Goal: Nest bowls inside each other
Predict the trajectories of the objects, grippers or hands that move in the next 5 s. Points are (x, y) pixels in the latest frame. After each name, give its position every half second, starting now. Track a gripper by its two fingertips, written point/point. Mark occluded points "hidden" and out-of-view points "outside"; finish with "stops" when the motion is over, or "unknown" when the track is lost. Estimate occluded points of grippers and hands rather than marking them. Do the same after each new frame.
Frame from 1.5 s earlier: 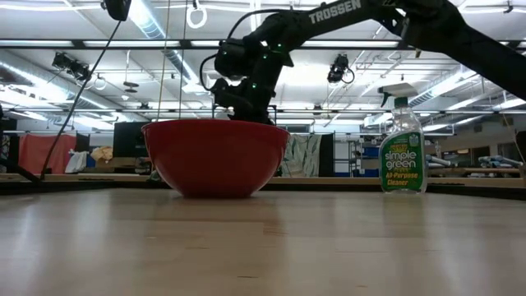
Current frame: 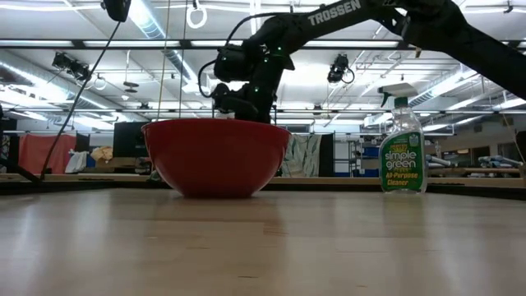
robot's left gripper: outside outside (156, 8)/outside (160, 24)/(162, 16) (165, 42)/(167, 35) (151, 46)/(153, 38) (135, 46)/(137, 38) (143, 68)/(145, 60) (130, 73)/(131, 64) (127, 85)/(129, 77) (119, 106)/(122, 99)
robot's right gripper: (234, 160)/(240, 162) (235, 130)/(243, 134) (232, 70)/(239, 77) (263, 54)/(270, 64) (316, 66)/(320, 75) (348, 92)/(352, 102) (359, 83)/(362, 93) (364, 94)/(367, 105) (380, 114)/(383, 126) (388, 117)/(392, 130) (395, 131)/(399, 143)

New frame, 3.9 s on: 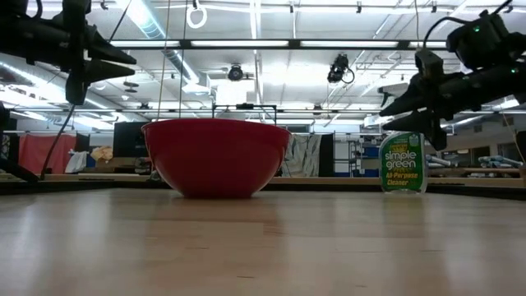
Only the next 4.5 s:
robot's left gripper: (132, 73)/(134, 64) (128, 82)/(130, 74) (122, 98)/(125, 90) (112, 117)/(116, 111) stops
robot's right gripper: (378, 115)/(381, 128) (386, 115)/(390, 127) (391, 124)/(395, 136) (404, 146)/(410, 157) (403, 139)/(408, 147) stops

